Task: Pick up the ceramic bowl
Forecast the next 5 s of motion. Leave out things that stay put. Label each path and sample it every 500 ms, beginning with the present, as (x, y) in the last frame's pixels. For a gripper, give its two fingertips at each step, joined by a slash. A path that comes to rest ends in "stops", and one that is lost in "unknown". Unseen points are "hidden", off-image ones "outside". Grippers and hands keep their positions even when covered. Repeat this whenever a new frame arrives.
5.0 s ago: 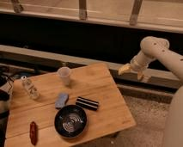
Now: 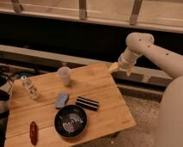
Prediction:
robot's right gripper: (109, 75)/(126, 75) (108, 75)/(125, 75) (103, 80)/(121, 79) (91, 93)/(107, 88) (89, 94)/(106, 89) (86, 98)/(103, 92) (87, 97)/(103, 91) (83, 102)/(101, 96) (83, 104)/(100, 97) (82, 105)/(99, 98) (82, 109)/(98, 102)

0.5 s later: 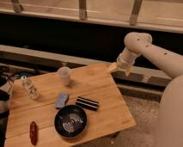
robot's right gripper: (108, 75)/(125, 75) (103, 80)/(121, 79) (91, 93)/(107, 88) (89, 94)/(106, 89) (86, 98)/(103, 92) (87, 97)/(103, 91) (83, 102)/(101, 96) (83, 104)/(100, 97) (82, 105)/(99, 98) (82, 109)/(98, 102) (82, 110)/(98, 103)

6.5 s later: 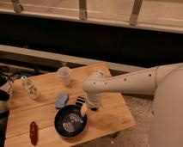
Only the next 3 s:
black ceramic bowl: (71, 121) (71, 121) (73, 121) (76, 119) (78, 116) (79, 114) (79, 111)
robot's right gripper: (84, 115)/(102, 108) (84, 121)/(101, 114) (88, 119)/(99, 114) (92, 117)/(94, 116) (92, 109)/(94, 109) (92, 102)/(94, 101) (92, 102)/(94, 101)

